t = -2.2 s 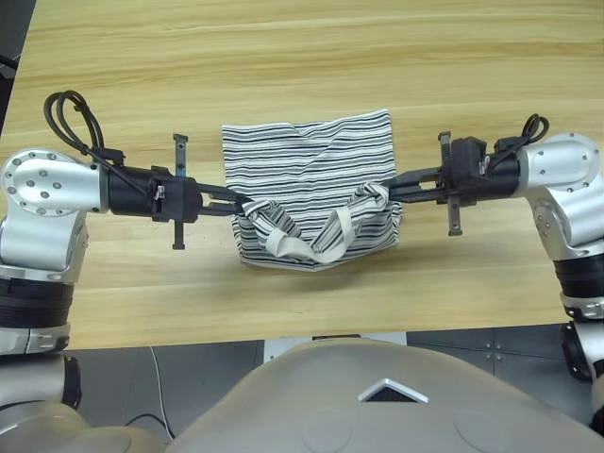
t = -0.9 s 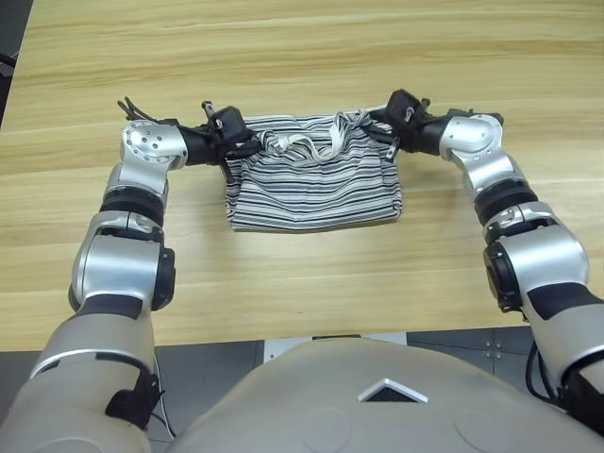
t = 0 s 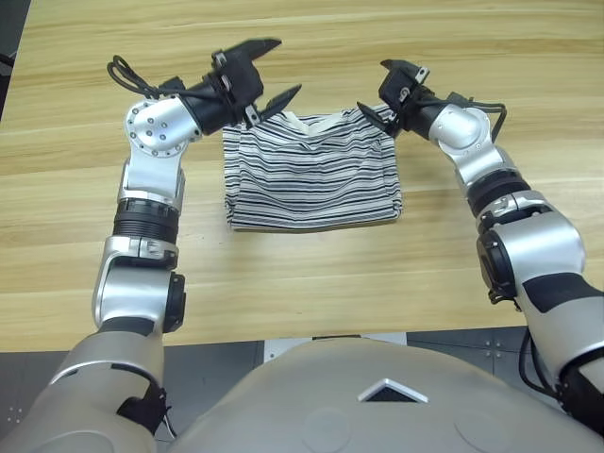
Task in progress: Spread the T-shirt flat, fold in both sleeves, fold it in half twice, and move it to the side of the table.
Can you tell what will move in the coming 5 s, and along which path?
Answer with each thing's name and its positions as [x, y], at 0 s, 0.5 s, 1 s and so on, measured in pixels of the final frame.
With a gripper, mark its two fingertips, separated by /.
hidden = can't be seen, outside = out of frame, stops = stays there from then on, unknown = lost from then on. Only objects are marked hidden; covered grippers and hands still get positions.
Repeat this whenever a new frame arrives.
black-and-white striped T-shirt: [312, 171] [317, 168] [313, 183] [293, 210] [293, 210] [293, 210] [292, 211] [292, 214] stops
left gripper: [281, 42]/[301, 85] [279, 133]/[283, 167] [293, 141]/[283, 156] [302, 179]/[286, 185] [275, 125]/[274, 152] [236, 134]/[242, 189] [236, 237]/[225, 290] [248, 232]/[237, 282] [256, 231]/[245, 278] [259, 237]/[250, 283] [262, 243]/[254, 288]
right gripper: [380, 62]/[357, 102] [387, 93]/[371, 131] [376, 160]/[369, 200] [325, 219]/[317, 257] [347, 206]/[336, 249] [380, 200]/[380, 245] [385, 221]/[400, 258] [367, 231]/[383, 267] [354, 237]/[371, 273] [348, 238]/[366, 272] [342, 238]/[361, 272]

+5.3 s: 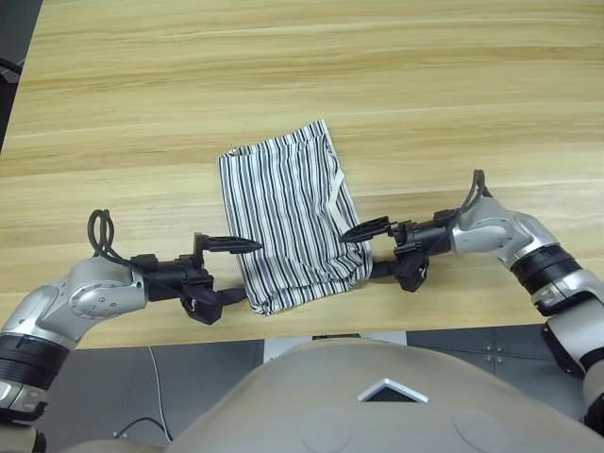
black-and-white striped T-shirt: [292, 219] [292, 219] [292, 219] [294, 223] [299, 229] [304, 236] [309, 235] [306, 210] [305, 201] [309, 192] [310, 191]
left gripper: [263, 246]/[257, 291] [270, 261]/[262, 298] [273, 281]/[267, 302] [274, 292]/[269, 303] [274, 295]/[270, 304] [275, 298]/[270, 305] [267, 270]/[263, 278] [261, 205]/[259, 215] [251, 165]/[254, 180] [233, 147]/[246, 171] [208, 108]/[233, 135]
right gripper: [339, 239]/[359, 272] [338, 248]/[356, 273] [342, 260]/[354, 274] [351, 267]/[358, 276] [360, 270]/[365, 281] [369, 273]/[373, 285] [360, 253]/[363, 266] [347, 188]/[348, 202] [346, 152]/[343, 170] [357, 125]/[346, 157] [344, 109]/[322, 160]

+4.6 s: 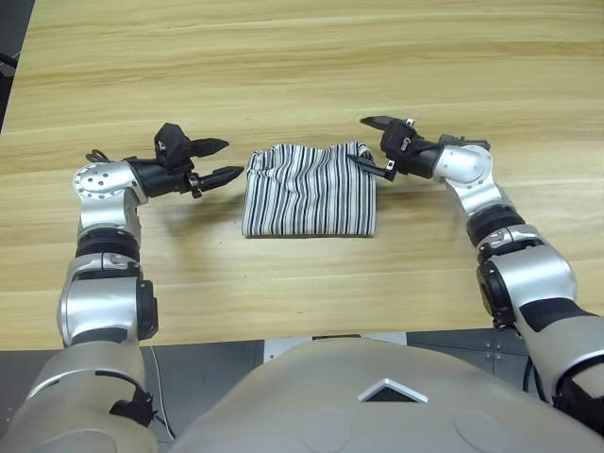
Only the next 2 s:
black-and-white striped T-shirt: [310, 191] [310, 191] [367, 179] [464, 159] [522, 147]
left gripper: [229, 143]/[244, 169] [199, 103]/[226, 128] [178, 86]/[211, 101] [174, 74]/[211, 80] [172, 67]/[210, 67]
right gripper: [360, 120]/[346, 155] [329, 126]/[311, 178] [366, 143]/[338, 186] [475, 117]/[422, 141] [540, 102]/[473, 114]

